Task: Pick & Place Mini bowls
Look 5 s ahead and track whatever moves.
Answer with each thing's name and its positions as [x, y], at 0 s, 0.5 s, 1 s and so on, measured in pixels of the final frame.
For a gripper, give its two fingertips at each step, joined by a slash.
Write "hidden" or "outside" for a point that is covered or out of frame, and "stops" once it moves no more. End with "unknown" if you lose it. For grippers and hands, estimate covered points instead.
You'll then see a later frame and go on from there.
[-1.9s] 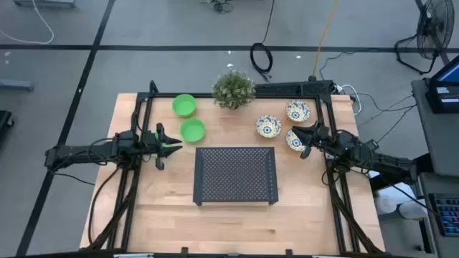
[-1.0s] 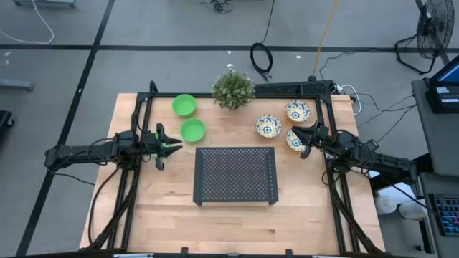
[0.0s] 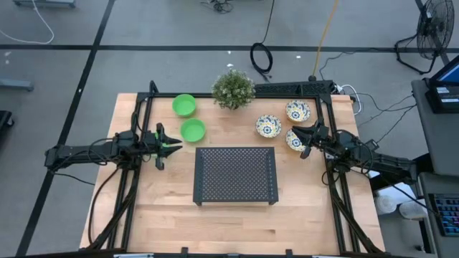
robot's right gripper: [292, 129]/[293, 128] [292, 129]/[293, 128] [292, 129]/[293, 128] [292, 129]/[293, 128] [296, 125]/[296, 124] [306, 112]/[307, 112] [310, 111]/[311, 111] [309, 107]/[311, 106] [296, 94]/[305, 89] [302, 97]/[310, 94] [298, 107]/[305, 105]

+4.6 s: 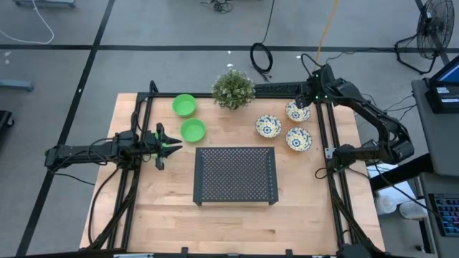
robot's right gripper: [302, 97]/[310, 94] [294, 109]/[300, 106] [288, 115]/[293, 111] [287, 118]/[292, 115] [290, 116]/[294, 113] [290, 115]/[293, 113] [290, 115]/[292, 114] [291, 115]/[292, 114] [291, 114]/[291, 113] [289, 115]/[289, 115] [285, 115]/[286, 115]

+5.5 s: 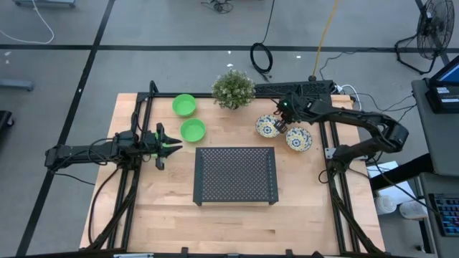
blue and yellow patterned bowl: [290, 108] [285, 106] [275, 110] [264, 114] [259, 120] [251, 140] [261, 143] [261, 147] [261, 152] stops
robot's right gripper: [282, 111]/[282, 111] [278, 111]/[278, 111] [270, 116]/[270, 116] [260, 123]/[260, 123] [258, 132]/[258, 132] [250, 153]/[250, 153] [258, 156]/[258, 156] [258, 164]/[258, 164] stops

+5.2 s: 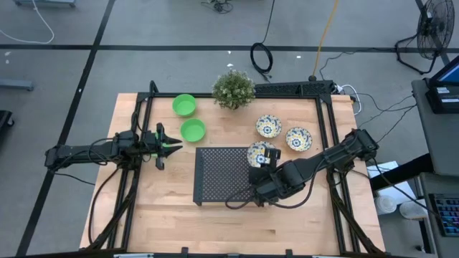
robot's right gripper: [259, 167]/[259, 167] [260, 168]/[260, 168] [259, 168]/[259, 168] [259, 170]/[259, 169] [258, 170]/[258, 168] [259, 169]/[261, 163] [266, 162]/[268, 156] [273, 160]/[276, 154] [277, 154]/[280, 148] [285, 141]/[288, 136] [294, 122]/[300, 118]

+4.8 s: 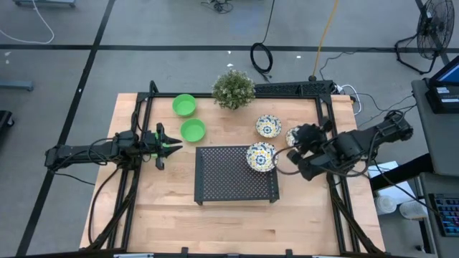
robot's right gripper: [292, 129]/[297, 125] [297, 114]/[304, 111] [285, 110]/[290, 106] [283, 100]/[289, 96] [294, 111]/[300, 108] [289, 129]/[294, 125] [295, 123]/[298, 119] [290, 140]/[292, 137] [290, 148]/[293, 145] stops

